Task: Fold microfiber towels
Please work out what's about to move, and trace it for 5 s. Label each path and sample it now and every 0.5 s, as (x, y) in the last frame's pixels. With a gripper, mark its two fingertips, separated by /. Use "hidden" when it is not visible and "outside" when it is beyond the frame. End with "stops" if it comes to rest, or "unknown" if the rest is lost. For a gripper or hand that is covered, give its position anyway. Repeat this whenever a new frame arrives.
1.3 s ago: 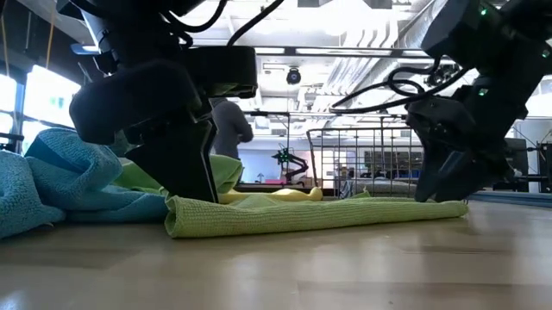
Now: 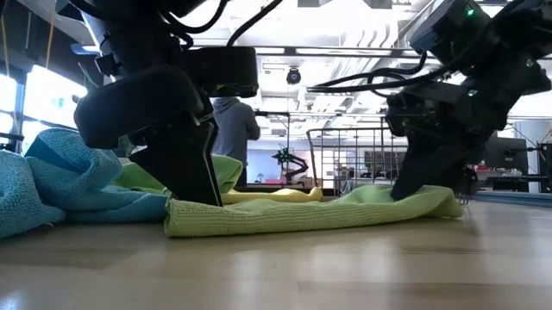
light green microfiber towel: (314, 213) (315, 213) (315, 214) (316, 214) (318, 214) (348, 212) (415, 199) (430, 181) (383, 177) (336, 174) (305, 175)
robot's left gripper: (215, 214)/(213, 221) (215, 215)/(213, 221) (215, 215)/(213, 221) (215, 215)/(213, 221) (217, 213)/(215, 219) (230, 192)/(226, 197) (228, 178)/(221, 182) (220, 177)/(211, 181) (205, 176)/(192, 180) (213, 173)/(202, 180) (191, 195)/(181, 205)
robot's right gripper: (396, 200)/(405, 213) (409, 200)/(420, 208) (410, 213)/(423, 221) (413, 216)/(418, 219) (419, 220)/(420, 220) (435, 222)/(435, 222) (469, 148)/(469, 148) (458, 156)/(458, 156) (400, 141)/(400, 141) (353, 113)/(353, 113) (295, 128)/(295, 128)

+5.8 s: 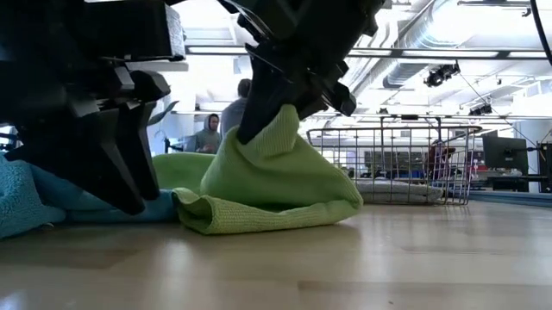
light green microfiber towel: (271, 183) (270, 191) (270, 199) (279, 206) (331, 206) (342, 206) (339, 206) (330, 209) (333, 209) (337, 209) (345, 211)
robot's left gripper: (154, 194)/(142, 207) (146, 199)/(133, 212) (166, 165)/(152, 175) (176, 170)/(166, 177) (232, 165)/(233, 166) (289, 166)/(286, 168) (291, 196)/(288, 197) (286, 200)/(288, 196) (281, 189)/(279, 189) (262, 216)/(260, 218) (254, 220)/(252, 222)
robot's right gripper: (243, 139)/(248, 142) (228, 106)/(248, 120) (289, 158)/(303, 158) (350, 223)/(356, 215) (419, 171)/(415, 159) (474, 177)/(476, 171) (462, 208)/(474, 223) (409, 211)/(419, 216) (439, 155)/(446, 167) (433, 198)/(453, 218) (406, 190)/(435, 222)

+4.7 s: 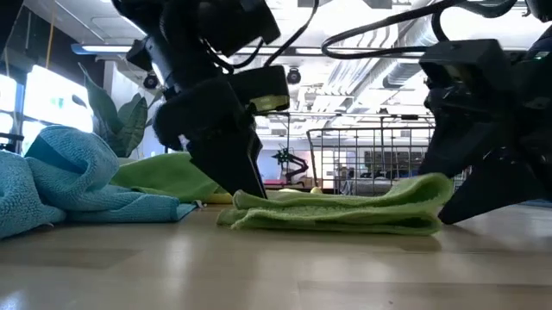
light green microfiber towel: (338, 209) (350, 213) (363, 216) (369, 219) (353, 218) (338, 218) (366, 206) (426, 169) (435, 129) (405, 104) (390, 104)
robot's left gripper: (258, 219)/(255, 220) (252, 221)/(250, 223) (256, 218)/(254, 219) (272, 206)/(271, 204) (274, 203)/(274, 201) (270, 205)/(269, 204) (234, 192)/(227, 185) (223, 116)/(214, 101) (217, 76)/(211, 61) (217, 80)/(211, 67) (236, 95)/(235, 87)
robot's right gripper: (410, 197)/(437, 223) (428, 181)/(463, 224) (442, 173)/(481, 221) (407, 214)/(446, 259) (388, 226)/(409, 247) (391, 242)/(392, 242) (400, 192)/(400, 192) (439, 126)/(439, 126) (425, 58)/(425, 58) (396, 45)/(396, 45) (382, 88)/(382, 88)

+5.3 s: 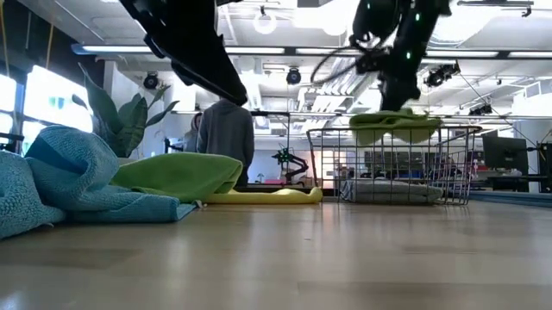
light green microfiber towel: (395, 127) (392, 167) (390, 173) stops
blue microfiber towel: (91, 181) (91, 181) (91, 181) (91, 181) (90, 183) (122, 180) (201, 162) (245, 190) (250, 195) (250, 195) (249, 189)
light blue microfiber towel: (13, 196) (13, 196) (13, 196) (13, 196) (13, 196) (22, 197) (44, 198) (48, 198) stops
robot's left gripper: (244, 103)/(243, 97) (251, 117)/(252, 114) (246, 121)/(247, 119) (226, 139)/(227, 138) (84, 155)/(71, 155) (125, 180)/(121, 178) (246, 107)/(244, 90) (111, 164)/(101, 157) (104, 140)/(86, 124) (111, 123)/(92, 103) (116, 123)/(96, 104)
robot's right gripper: (381, 125)/(381, 125) (385, 151)/(385, 151) (389, 148)/(388, 143) (377, 119)/(379, 119) (344, 76)/(338, 84) (338, 46)/(328, 63) (334, 59)/(329, 73) (304, 109)/(300, 119) (406, 161)/(375, 164) (396, 233)/(371, 218) (376, 229)/(373, 227)

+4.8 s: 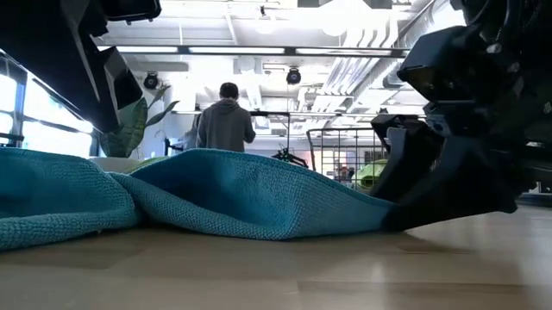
blue microfiber towel: (250, 195) (248, 179) (249, 163) (263, 153) (263, 152) (266, 143) (274, 143) (277, 149) (273, 142) (264, 126) (257, 106)
light blue microfiber towel: (48, 198) (51, 198) (53, 198) (55, 198) (56, 198) (61, 196) (66, 195) (66, 197) (78, 201) (99, 207) (125, 214)
robot's left gripper: (111, 123)/(93, 103) (170, 96)/(155, 82) (245, 69)/(240, 64) (269, 79)/(269, 72) (225, 144)/(221, 141) (180, 177)/(177, 179) (156, 188)/(153, 192) (133, 195)/(129, 200) (118, 196)/(117, 196) (140, 106)/(140, 106) (162, 8)/(162, 8)
robot's right gripper: (381, 231)/(366, 220) (372, 217)/(372, 217) (379, 108)/(379, 108) (384, 95)/(384, 95) (379, 93)/(379, 93) (378, 39)/(378, 39) (383, 48)/(383, 48) (384, 65)/(384, 65) (384, 83)/(384, 83) (377, 58)/(377, 58) outside

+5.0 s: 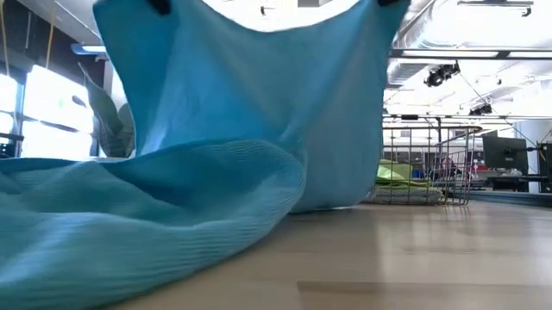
blue microfiber towel: (257, 106) (211, 79) (134, 65) (101, 32) (137, 7) (208, 61) (264, 108) (319, 118) (364, 114) (403, 122) (400, 122)
light blue microfiber towel: (125, 214) (116, 215) (103, 217) (87, 189) (98, 212) (108, 232) stops
robot's left gripper: (162, 8)/(162, 8) outside outside outside outside outside outside (260, 43)/(260, 43) (282, 16)/(282, 16) (276, 44)/(276, 44) (302, 5)/(302, 5)
robot's right gripper: outside outside outside outside outside outside outside (442, 32)/(442, 32) (436, 48)/(436, 48) outside outside

